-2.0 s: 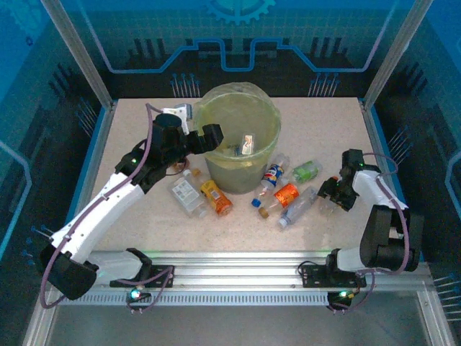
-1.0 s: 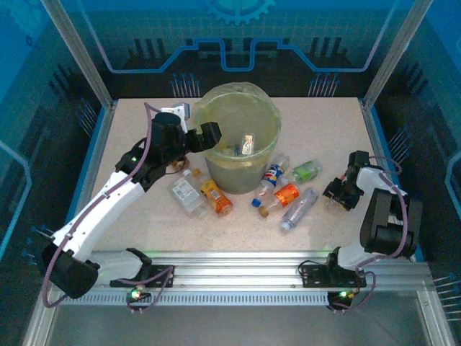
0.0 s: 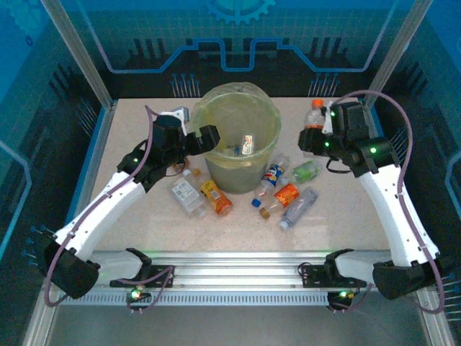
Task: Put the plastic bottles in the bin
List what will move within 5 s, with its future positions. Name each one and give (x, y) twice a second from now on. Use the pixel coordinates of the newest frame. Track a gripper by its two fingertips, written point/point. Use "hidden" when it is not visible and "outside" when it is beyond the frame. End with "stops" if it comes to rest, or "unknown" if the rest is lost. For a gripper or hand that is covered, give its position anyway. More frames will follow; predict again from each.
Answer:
clear bottle with orange cap: (313, 128) (254, 110) (224, 118) (224, 137) (228, 148) stops
robot's left gripper: (191, 138)/(215, 132) (188, 140)/(211, 133) (180, 142)/(203, 133) (178, 142)/(201, 133) (177, 142)/(200, 132) (174, 143)/(197, 133) (171, 147)/(193, 135) stops
robot's right gripper: (304, 139)/(318, 141) (245, 112)/(259, 110) (221, 136)/(234, 131) (222, 152)/(242, 144) (223, 147)/(245, 137) (254, 136)/(285, 129) (301, 176)/(331, 182) (296, 205)/(322, 215) (294, 206)/(316, 217) (295, 204)/(313, 214) (301, 211)/(317, 220)

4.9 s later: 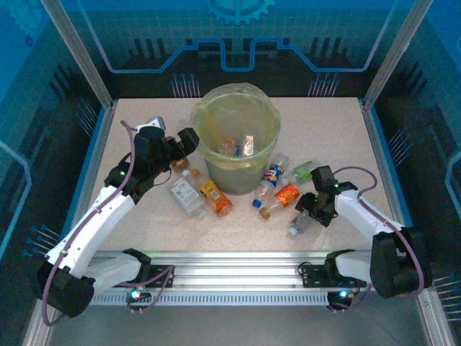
slim clear bottle with white cap: (306, 216) (311, 196) (317, 176) (303, 144) (264, 106) (242, 115) (243, 132) (240, 144) (236, 144) stops
robot's left gripper: (171, 147)/(192, 134) (170, 147)/(192, 135) (169, 148)/(191, 136) (169, 149)/(191, 136) (170, 149)/(191, 136) (170, 149)/(192, 136) (169, 151)/(191, 138) (167, 152)/(189, 139) (165, 157)/(187, 145) (158, 186)/(180, 173) (167, 199)/(187, 184)
robot's right gripper: (301, 210)/(317, 219) (304, 214)/(314, 220) (309, 196)/(320, 202) (303, 135)/(314, 139) (251, 103)/(262, 104) (230, 118)/(241, 118) (229, 128)/(244, 127) (231, 130)/(251, 128) (237, 125)/(265, 122) (269, 136)/(299, 134) (281, 154)/(311, 154)

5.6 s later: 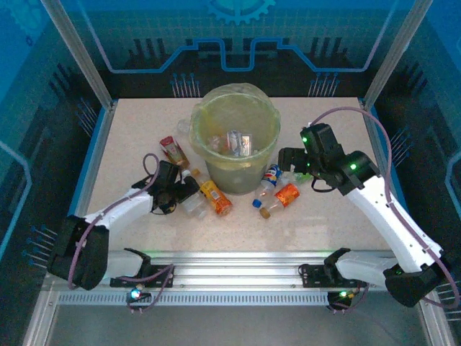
square clear bottle with white label: (189, 197) (187, 198) (185, 199) (184, 200) (184, 200) (183, 200) (179, 202) (169, 179) (164, 134) (199, 95) (228, 101)
robot's left gripper: (174, 203)/(194, 189) (174, 202)/(193, 188) (168, 205)/(188, 191) (168, 202)/(189, 187) (171, 205)/(192, 191) (173, 203)/(192, 191) (168, 205)/(186, 193) (157, 180)/(176, 168) (152, 135)/(172, 125) (196, 84)/(217, 82) (222, 93)/(240, 100)
robot's right gripper: (286, 157)/(316, 159) (285, 158)/(314, 159) (285, 158)/(314, 159) (284, 158)/(313, 161) (283, 158)/(313, 160) (284, 158)/(313, 160) (288, 158)/(318, 161) (296, 159)/(325, 166) (299, 162)/(327, 170) (299, 162)/(327, 171) (298, 165)/(325, 174)

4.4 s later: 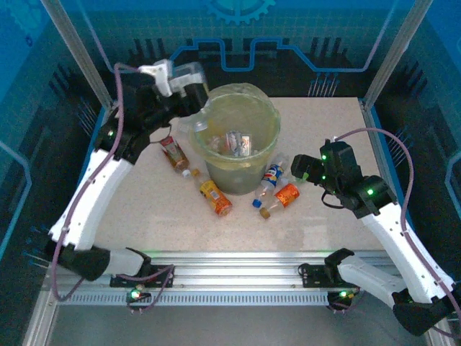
square clear bottle with white label: (192, 94) (226, 96) (233, 122) (234, 128) (235, 135) (241, 142) (244, 146) stops
orange-label bottle with gold cap: (280, 200) (280, 200) (280, 200) (280, 200) (280, 200) (280, 200) (280, 200) (280, 200) (280, 200) (284, 201) (289, 203)
robot's left gripper: (182, 94)/(203, 89) (219, 89)/(237, 94) (230, 111)/(246, 122) (223, 115)/(242, 131) (226, 112)/(245, 127) (231, 108)/(245, 116) (215, 106)/(236, 113) (179, 119)/(208, 122) (156, 133)/(185, 129) stops
robot's right gripper: (299, 163)/(327, 171) (298, 164)/(326, 174) (298, 166)/(325, 175) (298, 168)/(325, 178) (296, 171)/(323, 182) (297, 174)/(323, 184) (297, 179)/(321, 193) (285, 188)/(308, 200) (273, 192)/(297, 202) (277, 196)/(297, 204) (280, 205)/(297, 212)

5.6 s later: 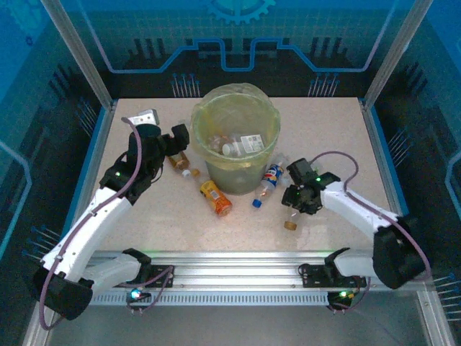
orange-label bottle with gold cap: (296, 205) (274, 173) (252, 142) (230, 110) (219, 128) (217, 140) (221, 149) stops
robot's left gripper: (152, 136)/(179, 128) (148, 139)/(175, 129) (151, 141)/(177, 131) (152, 142)/(178, 132) (152, 142)/(177, 131) (152, 142)/(177, 131) (151, 145)/(176, 133) (148, 153)/(169, 138) (155, 153)/(173, 137) (158, 150)/(175, 135) (159, 157)/(176, 143)
robot's right gripper: (288, 202)/(302, 207) (295, 157)/(310, 161) (252, 110)/(267, 111) (219, 108)/(233, 108) (210, 125)/(224, 124) (207, 129)/(228, 128) (215, 128)/(242, 126) (258, 129)/(288, 129) (295, 157)/(324, 163) (296, 170)/(325, 177) (297, 170)/(326, 177)

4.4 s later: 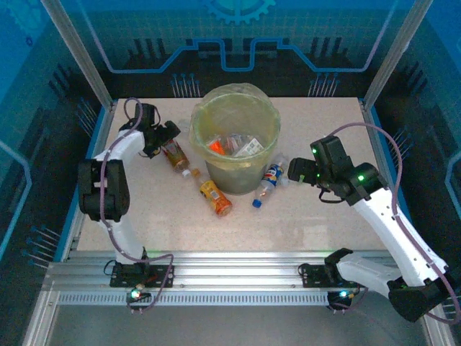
brown-label bottle with white cap: (175, 156) (175, 156) (174, 156) (173, 156) (169, 146) (156, 122) (175, 89) (211, 97) (225, 118) (232, 127) (239, 133)
robot's left gripper: (157, 149)/(175, 134) (159, 156)/(176, 142) (160, 156)/(173, 145) (161, 153)/(172, 145) (157, 143)/(167, 135) (141, 116)/(152, 107) (152, 77)/(164, 69) (204, 82)/(217, 78) (219, 103)/(232, 102) (219, 114)/(236, 114) (214, 111)/(235, 113)

